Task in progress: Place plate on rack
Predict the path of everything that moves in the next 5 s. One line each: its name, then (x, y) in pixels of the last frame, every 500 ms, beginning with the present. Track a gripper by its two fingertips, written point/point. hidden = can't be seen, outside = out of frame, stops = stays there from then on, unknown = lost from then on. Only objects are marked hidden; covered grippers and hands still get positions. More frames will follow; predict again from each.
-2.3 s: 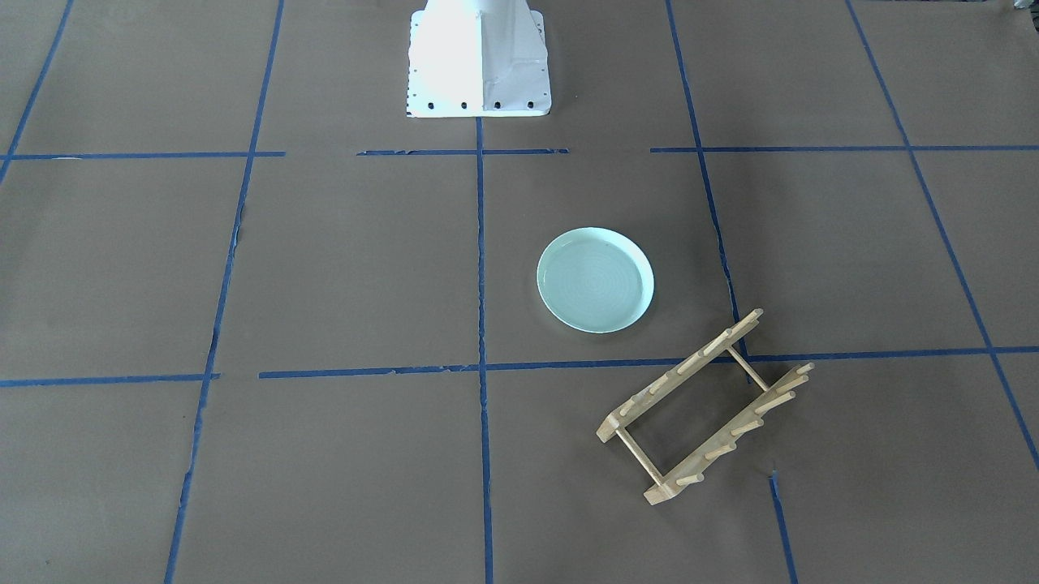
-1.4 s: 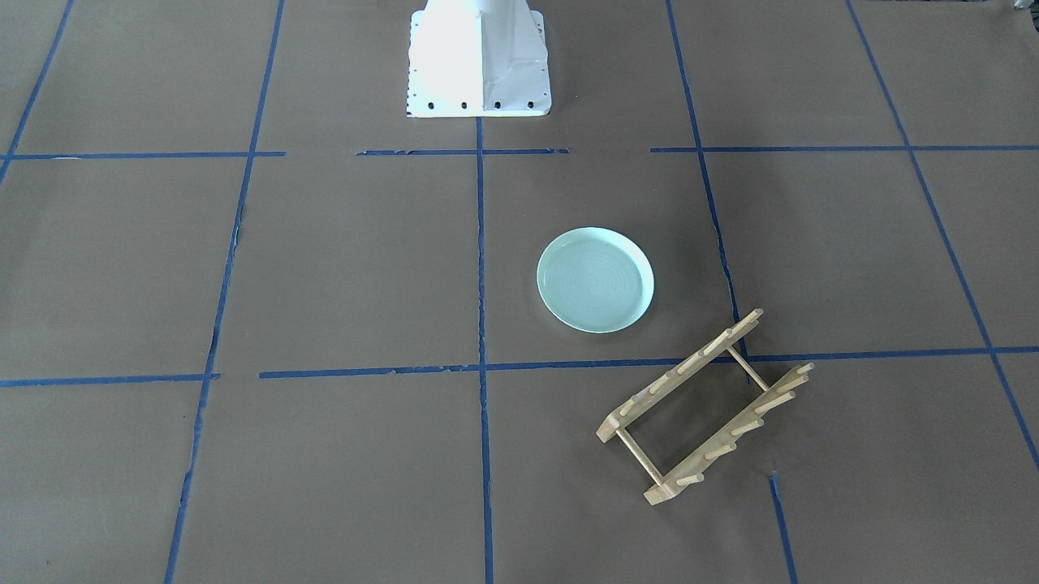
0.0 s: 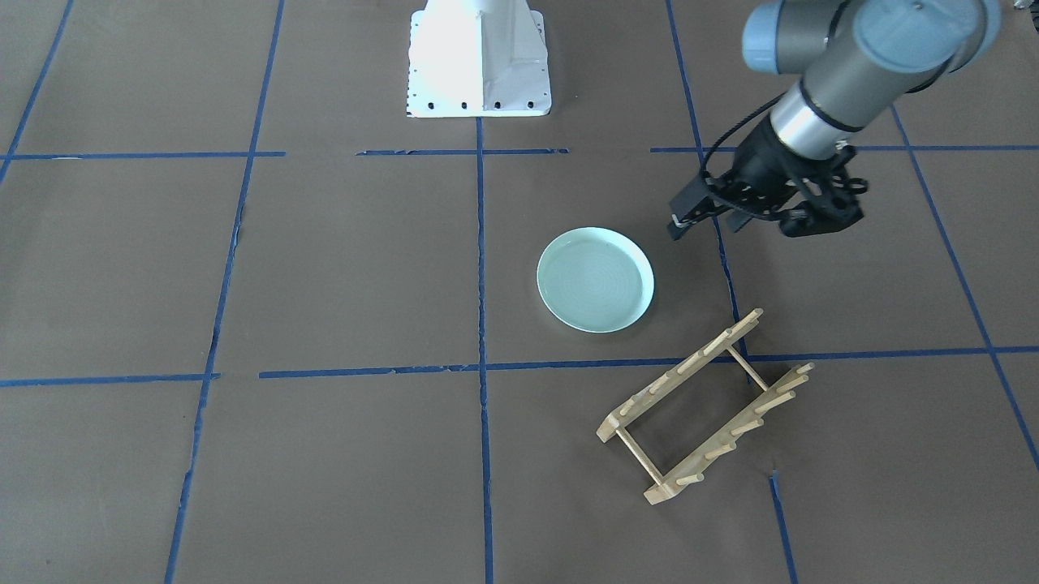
pale green plate: (596, 279) (596, 279) (596, 279) (596, 279) (596, 279) (603, 284) (602, 286) (620, 301) (661, 328) (703, 356) (730, 399)
robot's left gripper: (734, 229)/(681, 235) (595, 274)/(539, 287) (565, 269)/(517, 284) (570, 286)/(527, 297) (568, 294)/(532, 303) (551, 300)/(548, 301) (546, 293)/(544, 293) (561, 253)/(559, 254) (641, 284)/(639, 284) (694, 321)/(693, 320) (729, 378)/(729, 377)

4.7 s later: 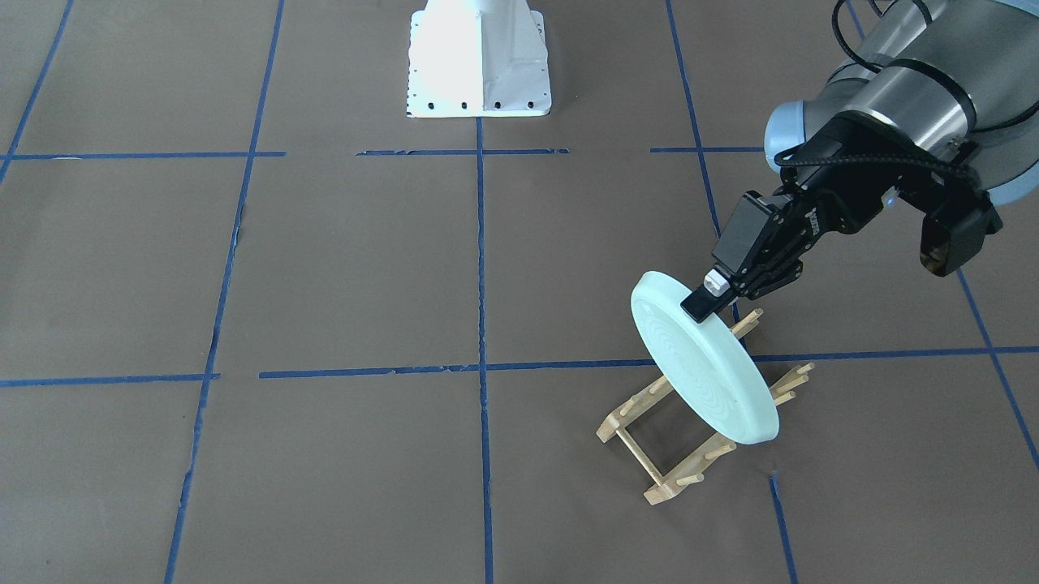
pale green plate: (705, 357) (742, 419) (731, 427) (713, 427) (705, 427) (704, 428) (700, 428) (691, 427) (682, 427) stops
robot's left gripper: (708, 339)/(707, 338) (734, 389)/(734, 388) (731, 406)/(731, 405) (699, 400)/(698, 399) (687, 394)/(687, 393) (692, 401)/(692, 400) (694, 409)/(692, 408) (733, 403)/(711, 390) (947, 366)/(902, 354) outside outside

